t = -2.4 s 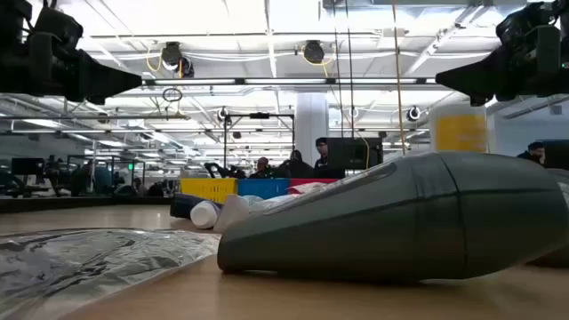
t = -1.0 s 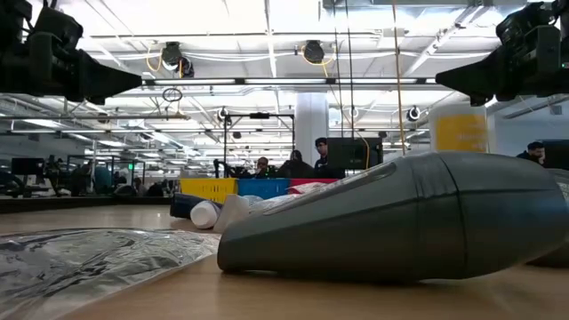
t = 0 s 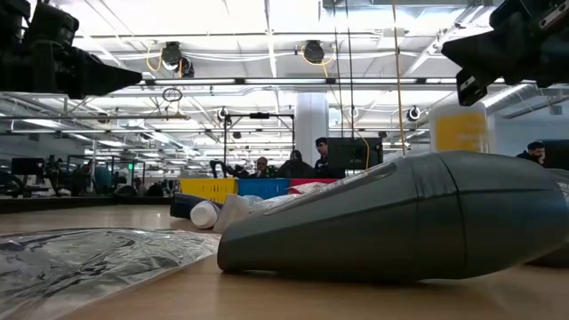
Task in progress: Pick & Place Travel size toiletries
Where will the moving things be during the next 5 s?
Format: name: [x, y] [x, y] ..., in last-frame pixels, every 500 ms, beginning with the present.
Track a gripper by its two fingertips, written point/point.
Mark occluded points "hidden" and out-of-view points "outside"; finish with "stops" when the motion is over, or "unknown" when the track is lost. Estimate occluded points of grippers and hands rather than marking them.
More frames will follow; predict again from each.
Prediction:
dark plastic-wrapped toiletry item: [547, 222] [547, 222] [547, 222] [547, 222] [457, 164] [383, 127] [367, 141] [351, 156] [349, 163] hidden hidden
robot's left gripper: [144, 77]/[143, 77] [144, 78]/[144, 76] [144, 78]/[144, 76] [145, 82]/[144, 80] [160, 89]/[160, 88] [185, 122]/[185, 121] [231, 140]/[232, 139] [236, 149]/[237, 148] [233, 156]/[234, 155] [217, 127]/[219, 115] [205, 150]/[206, 146]
robot's right gripper: [446, 68]/[445, 69] [436, 113]/[419, 127] [545, 114]/[457, 157] outside/[488, 204] [511, 150]/[462, 165] [383, 107]/[394, 113] [368, 151]/[382, 151] [360, 180]/[376, 179] [355, 181]/[374, 180] [340, 123]/[354, 127] [376, 134]/[373, 146]

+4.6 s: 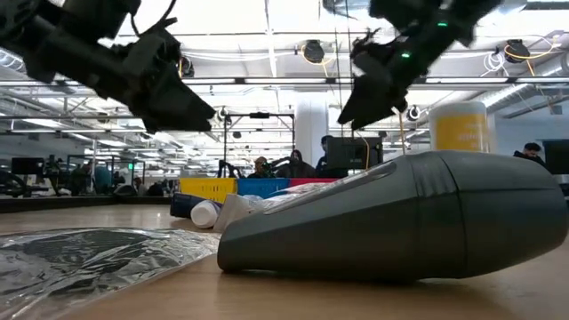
dark blue tube: [194, 207] [194, 207] [194, 207] [192, 206] [184, 176] [206, 140] [210, 174] hidden hidden hidden hidden
robot's left gripper: [213, 127]/[215, 115] [205, 166]/[207, 164] [209, 213]/[217, 219] [205, 218]/[210, 219] [196, 156]/[205, 151] [204, 148]/[213, 147] [211, 183]/[221, 182] [206, 184]/[221, 182] [214, 169]/[237, 163] [225, 168]/[246, 163] [242, 204]/[266, 188]
robot's right gripper: [343, 121]/[353, 127] [380, 145]/[376, 154] [385, 173]/[378, 178] [388, 169]/[379, 175] [387, 170]/[379, 175] [384, 171]/[377, 176] [384, 171]/[377, 176] [384, 170]/[377, 175] [380, 160]/[374, 169] [363, 133]/[357, 145] [350, 127]/[344, 133]

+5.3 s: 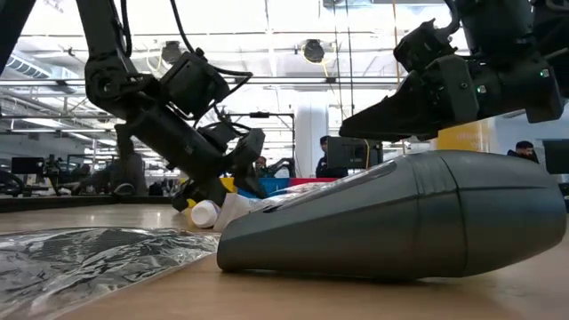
round compact in clear wrapper: hidden [300, 146] [302, 136] [306, 125] [310, 129] [315, 141] [320, 153] hidden hidden hidden hidden
robot's left gripper: [245, 217]/[264, 207] [268, 185]/[269, 184] [282, 113]/[282, 113] [289, 96]/[289, 96] [255, 81]/[267, 80] [226, 103]/[240, 101] [227, 102]/[240, 100] [227, 102]/[240, 100] [227, 96]/[237, 94] [223, 121]/[222, 108] [198, 210]/[214, 193]
robot's right gripper: [347, 126]/[343, 132] [349, 133]/[347, 142] [339, 130]/[338, 145] [332, 115]/[332, 120] [345, 131]/[345, 131] [333, 134]/[333, 134] [331, 169]/[332, 168] [304, 154]/[315, 154] [332, 131]/[335, 134] [424, 156]/[418, 156] [419, 161]/[414, 160]

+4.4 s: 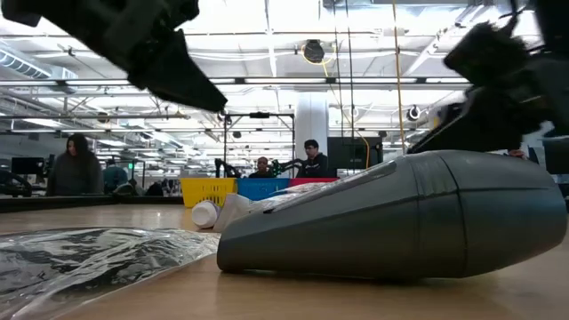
small white tube with round cap: [206, 214] [208, 214] hidden hidden hidden hidden hidden hidden [224, 210] [225, 193] [239, 181]
robot's left gripper: [226, 109]/[227, 102] [201, 193]/[214, 174] [221, 221]/[240, 205] [239, 207]/[258, 189] [235, 197]/[263, 177] [240, 182]/[269, 169] [242, 212]/[270, 208] [230, 193]/[248, 197] [222, 210]/[241, 212] [234, 206]/[240, 207] [276, 133]/[278, 133]
robot's right gripper: [418, 151]/[411, 152] [419, 161]/[414, 161] [419, 162]/[415, 161] [419, 162]/[415, 161] [419, 163]/[415, 161] [419, 164]/[415, 162] [420, 164]/[415, 162] [417, 165]/[413, 163] [419, 168]/[414, 166] stops

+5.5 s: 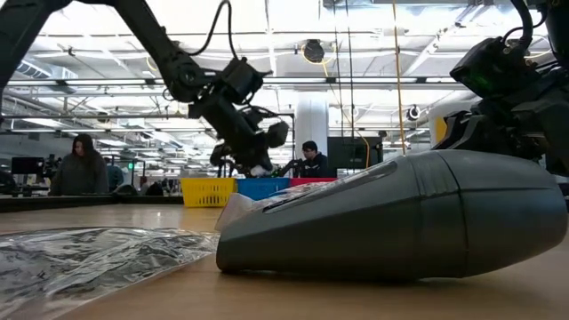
dark round compact in clear wrapper: [309, 196] [309, 196] [309, 196] [309, 196] [316, 194] [326, 178] [325, 139] [318, 123] [318, 156] [315, 175] hidden
white toothpaste tube: [238, 213] [238, 213] [238, 213] [238, 213] [238, 213] [234, 212] [225, 211] [220, 215] stops
robot's left gripper: [269, 170]/[272, 169] [263, 182]/[275, 179] [266, 137]/[283, 130] [263, 137]/[277, 124] [307, 163]/[317, 154] [313, 185]/[318, 177] [274, 127]/[277, 123] [234, 130]/[241, 134] [241, 122]/[249, 125] [246, 116]/[254, 119] [247, 117]/[255, 119]
robot's right gripper: [420, 171]/[416, 168] [421, 171]/[416, 169] [423, 170]/[418, 170] [438, 106]/[398, 116] [435, 206]/[385, 170] [368, 160]/[360, 150] [333, 85]/[333, 84] [320, 114]/[320, 115] [322, 147]/[321, 147] [322, 166]/[322, 167] [314, 160]/[317, 160]

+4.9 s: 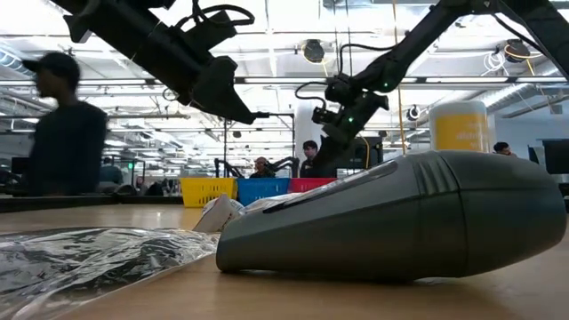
white toothpaste tube: [220, 215] [220, 215] [220, 215] [220, 215] [220, 215] [220, 215] [220, 215] [225, 214] [227, 213] [224, 201] [257, 82]
robot's left gripper: [247, 117]/[255, 120] [244, 115]/[253, 117] [238, 90]/[243, 88] [213, 88]/[206, 71] [224, 115]/[227, 100] [203, 153]/[230, 129] [209, 184]/[229, 164] [221, 205]/[239, 192] [223, 226]/[237, 223] [225, 207]/[226, 207] [256, 89]/[256, 89]
robot's right gripper: [315, 164]/[318, 165] [300, 132]/[302, 130] [354, 140]/[351, 138] [394, 143]/[388, 146] [394, 144]/[387, 145] [386, 143]/[381, 144] [387, 144]/[381, 145] [386, 144]/[381, 145] [384, 145]/[379, 146] [383, 143]/[378, 144] [368, 126]/[366, 128]

